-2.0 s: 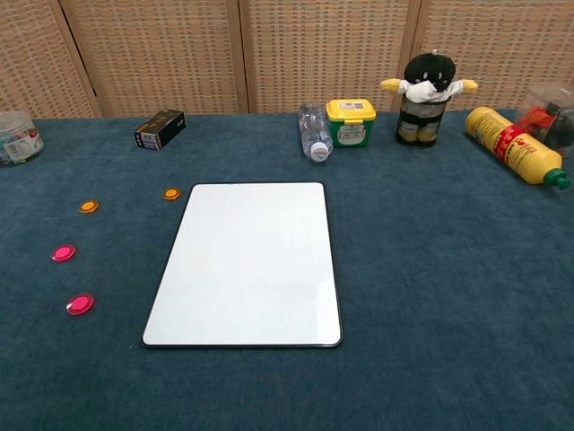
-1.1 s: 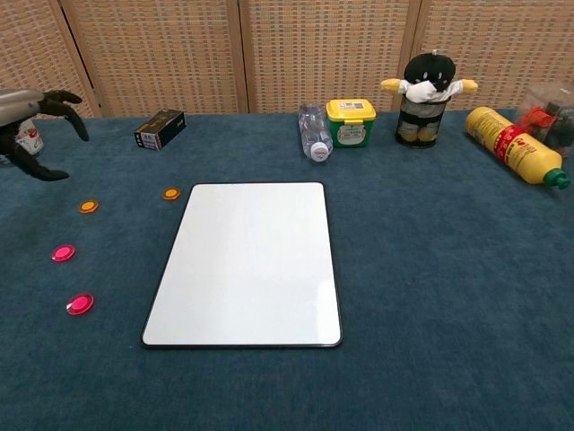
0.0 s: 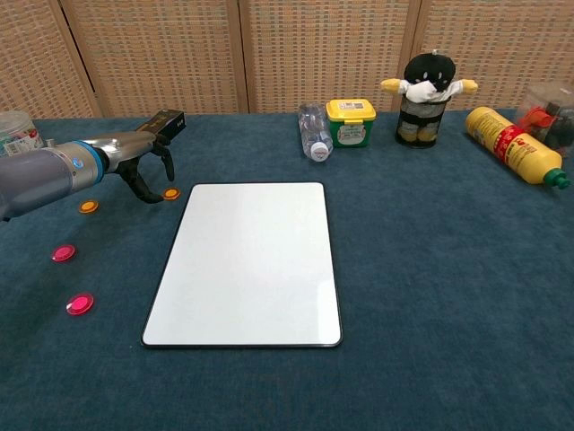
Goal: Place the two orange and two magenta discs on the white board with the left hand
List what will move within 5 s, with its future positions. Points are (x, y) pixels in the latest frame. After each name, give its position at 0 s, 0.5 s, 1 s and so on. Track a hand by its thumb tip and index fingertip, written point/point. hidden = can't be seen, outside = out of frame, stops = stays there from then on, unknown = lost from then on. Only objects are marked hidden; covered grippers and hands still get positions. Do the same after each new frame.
orange disc: (171, 194) (171, 194) (182, 186) (211, 195) (227, 203) stops
orange disc: (88, 207) (88, 207) (88, 207) (88, 207) (88, 207) (88, 207) (88, 207) (88, 207) (88, 208) (117, 196) (200, 180)
left robot hand: (163, 198)/(171, 181) (170, 203)/(175, 189) (182, 196)/(186, 180) (206, 197)/(219, 155) (144, 200)/(159, 162) (70, 204)/(82, 182) (77, 213)/(89, 194) (81, 217)/(90, 200) (83, 218)/(90, 202) (112, 206)/(118, 189) (196, 189)/(201, 172)

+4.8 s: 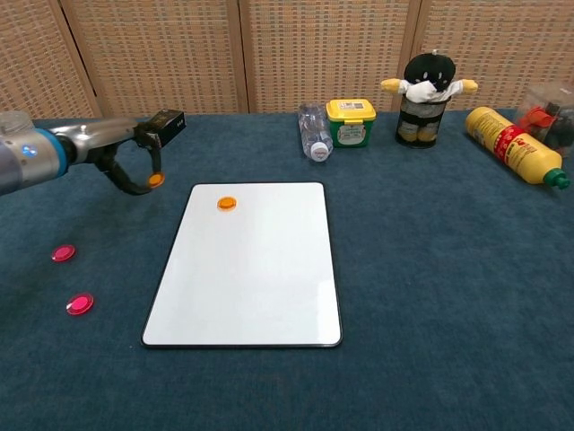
orange disc: (155, 180) (266, 180) (274, 193) (280, 203) stops
magenta disc: (63, 253) (63, 253) (63, 253) (63, 253) (63, 253) (63, 253) (63, 253) (63, 253) (62, 248) (142, 228) (197, 223)
left robot hand: (151, 189)/(157, 172) (264, 189)/(267, 172) (228, 195)/(240, 173) (173, 208)/(192, 183) (62, 244)/(80, 225) (52, 256)/(69, 237) (55, 263)/(71, 244) (58, 264)/(73, 246) (56, 258)/(70, 240) (138, 237)/(149, 220) (194, 232)/(203, 215)

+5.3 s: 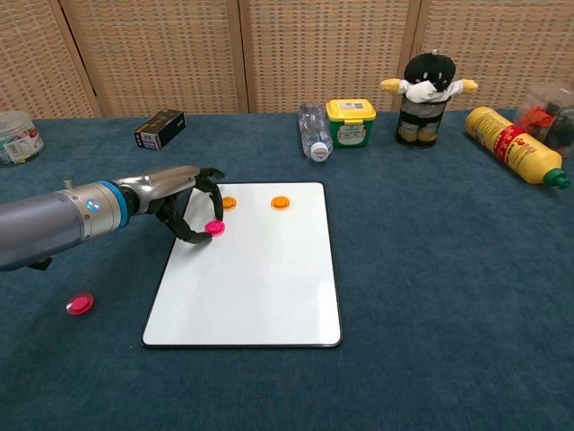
magenta disc: (80, 304) (80, 304) (80, 304) (80, 304) (80, 304) (80, 302) (84, 292) (162, 240) (231, 221) (250, 221) (260, 226)
left robot hand: (212, 235)/(220, 219) (170, 225)/(191, 191) (58, 286)/(89, 253) (50, 308)/(80, 279) (62, 317)/(90, 290) (74, 316)/(97, 294) (81, 306)/(98, 285) (161, 253)/(173, 235) (232, 232)/(240, 216) (252, 232)/(259, 217) (263, 236)/(268, 221)

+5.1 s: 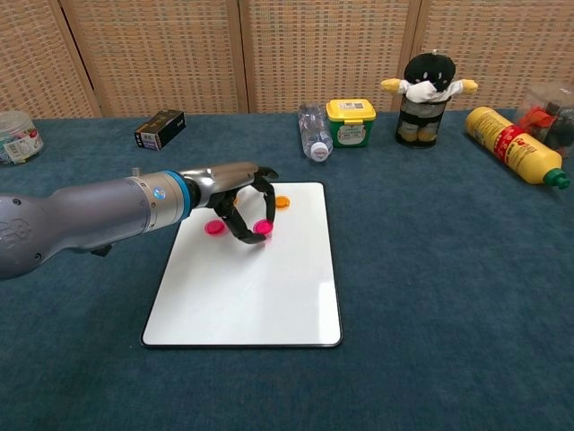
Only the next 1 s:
left robot hand: (266, 237)/(270, 222) (272, 236)/(275, 221) (268, 235)/(281, 215)

